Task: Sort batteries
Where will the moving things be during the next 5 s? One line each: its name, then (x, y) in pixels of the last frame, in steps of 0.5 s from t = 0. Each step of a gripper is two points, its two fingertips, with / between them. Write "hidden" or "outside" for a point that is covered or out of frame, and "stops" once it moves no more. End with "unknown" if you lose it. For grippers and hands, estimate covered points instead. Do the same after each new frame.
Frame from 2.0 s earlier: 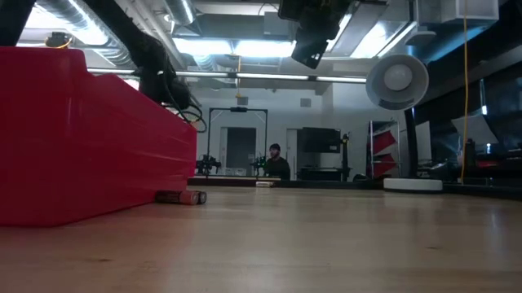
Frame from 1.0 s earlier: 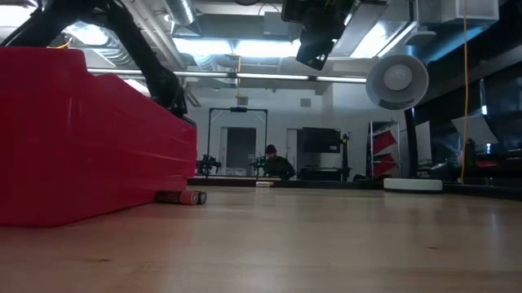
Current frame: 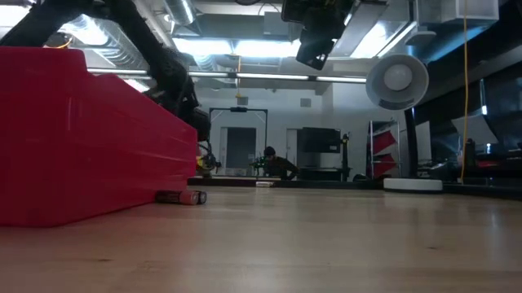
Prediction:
robot's left gripper: (138, 184)/(137, 185) (161, 145)/(161, 146) (134, 92)/(136, 91) (102, 108)/(104, 107) (78, 123)/(82, 121) (98, 108)/(102, 105) (118, 143)/(121, 144) (123, 166)/(126, 168) (120, 170)/(118, 172) (113, 184)/(109, 186) (109, 189)/(109, 189)
robot's right gripper: (303, 54)/(303, 55) (303, 54)/(302, 55) (299, 53)/(298, 54) (299, 55)/(299, 55) (304, 56)/(304, 57) (302, 56)/(302, 56) (291, 52)/(291, 52) (292, 53)/(292, 54) stops

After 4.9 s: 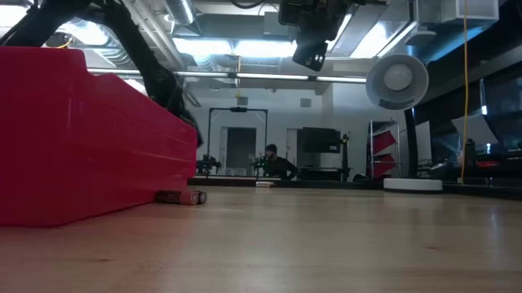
robot's left gripper: (109, 189)/(108, 189) (131, 177)/(131, 177) (163, 119)/(163, 118) (153, 75)/(153, 73) (138, 85)/(139, 76) (146, 92)/(143, 78) (141, 52)/(129, 43) (137, 32)/(126, 20) (126, 32)/(115, 19) (126, 34)/(116, 21) (128, 37)/(121, 23)
robot's right gripper: (295, 56)/(295, 56) (292, 55)/(292, 56) (292, 55)/(292, 56) (292, 55)/(292, 56) (297, 57)/(297, 58) (292, 55)/(292, 55) (259, 30)/(259, 30) (209, 48)/(213, 53) (188, 143)/(213, 146) (189, 177)/(211, 178) (207, 212)/(227, 208)

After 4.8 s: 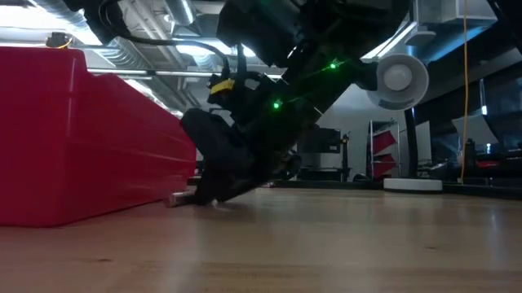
red battery: hidden hidden (208, 185) (241, 132) (220, 88) (169, 58) (154, 59) (152, 59) hidden hidden hidden
robot's left gripper: (128, 37)/(120, 23) (134, 37)/(128, 24) (140, 34)/(136, 21) (142, 39)/(139, 28) (150, 41)/(149, 33) (164, 48)/(164, 41) (164, 50)/(164, 44) stops
robot's right gripper: (198, 207)/(219, 205) (216, 216)/(225, 213) (219, 217)/(224, 215) (271, 173)/(272, 172) (222, 69)/(224, 71) (184, 62)/(185, 66) (166, 64)/(167, 68) (162, 57)/(167, 72) (225, 87)/(236, 95) (241, 136)/(252, 140) (246, 140)/(255, 145)

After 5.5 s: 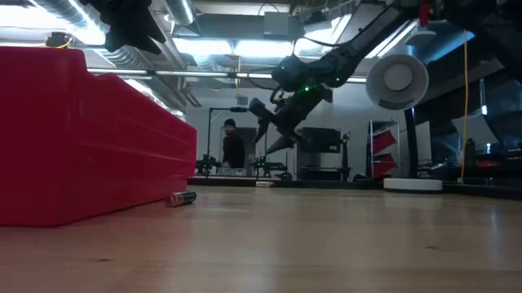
silver battery: (264, 184) (264, 184) (264, 184) (281, 185) (296, 186) (298, 186) (290, 185) (279, 185) (275, 185) hidden hidden
robot's left gripper: (160, 53)/(164, 44) (160, 53)/(164, 44) (160, 53)/(163, 44) (160, 52)/(162, 43) (159, 53)/(160, 44) (158, 54)/(159, 45) (158, 54)/(159, 44) (158, 53)/(160, 44) (159, 53)/(160, 44) (156, 61)/(158, 52) (147, 104)/(157, 101)
robot's right gripper: (253, 141)/(264, 150) (253, 154)/(275, 160) (254, 178)/(277, 182) (258, 182)/(282, 186) (256, 179)/(279, 183) (272, 169)/(294, 169) (281, 174)/(299, 175) (283, 185)/(292, 186) (293, 187)/(294, 187) (294, 175)/(294, 175) (243, 85)/(243, 85)

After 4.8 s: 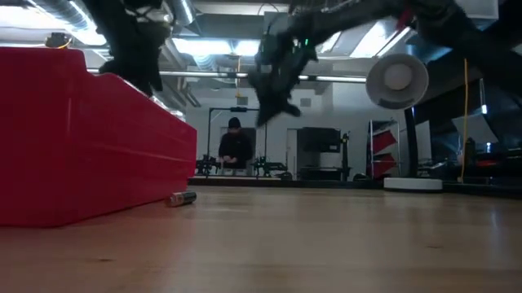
robot's left gripper: (154, 92)/(161, 87) (135, 125)/(147, 124) (122, 154)/(134, 155) (117, 156)/(129, 157) (136, 147)/(142, 146) (126, 138)/(124, 140) (111, 160)/(101, 163) (100, 170)/(90, 173) (96, 177)/(81, 180) (89, 183)/(71, 185) (88, 182)/(72, 184)
robot's right gripper: (262, 133)/(263, 133) (244, 7)/(244, 8) outside outside outside outside outside outside outside stops

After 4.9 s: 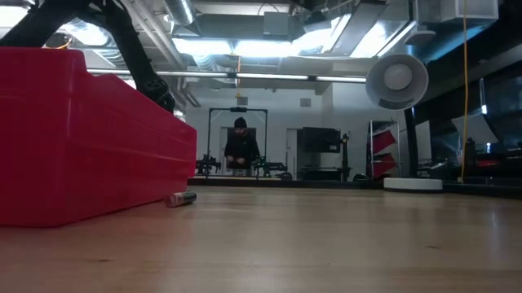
robot's left gripper: (88, 183)/(71, 185) (94, 175)/(81, 179) (110, 150)/(102, 155) (144, 113)/(141, 103) (158, 77)/(137, 59) (169, 87)/(145, 72) (154, 107)/(142, 95) (150, 110)/(150, 104) (163, 98)/(170, 91) (177, 87)/(183, 75) (174, 90)/(180, 78)
robot's right gripper: outside outside outside outside outside (275, 1)/(275, 1) (272, 5)/(272, 6) (296, 81)/(296, 81) (258, 98)/(259, 102) (195, 87)/(230, 114) (157, 143)/(187, 152)

